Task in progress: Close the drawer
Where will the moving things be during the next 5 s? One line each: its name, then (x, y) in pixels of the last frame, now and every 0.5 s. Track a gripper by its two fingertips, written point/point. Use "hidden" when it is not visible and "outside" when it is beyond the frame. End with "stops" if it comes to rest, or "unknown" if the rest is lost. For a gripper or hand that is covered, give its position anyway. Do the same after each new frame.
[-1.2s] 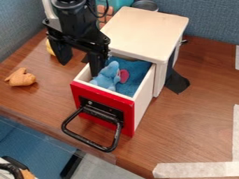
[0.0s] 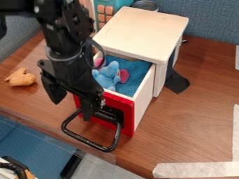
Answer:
red-fronted drawer with black handle: (114, 92) (114, 92) (114, 92) (114, 92) (114, 92) (115, 90) (119, 84) (124, 77) (129, 70) (132, 66) (134, 63)
blue plush elephant: (108, 75) (108, 75) (108, 75) (108, 75) (108, 75) (110, 74) (114, 69) (118, 64) (124, 59) hidden hidden
black robot gripper: (56, 104)/(86, 120) (54, 118)/(82, 136) (51, 133)/(78, 152) (48, 146)/(74, 166) (51, 148)/(78, 168) (55, 145)/(82, 164) (61, 138)/(88, 155) (69, 130)/(94, 146) (76, 118)/(102, 133) (80, 114)/(106, 128) (84, 110)/(109, 123)

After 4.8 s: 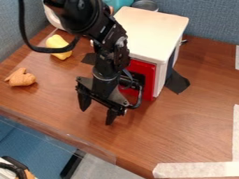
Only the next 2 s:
black robot gripper: (83, 111)/(108, 125) (86, 108)/(110, 121) (87, 105)/(112, 119) (75, 115)/(102, 130) (57, 124)/(87, 141)

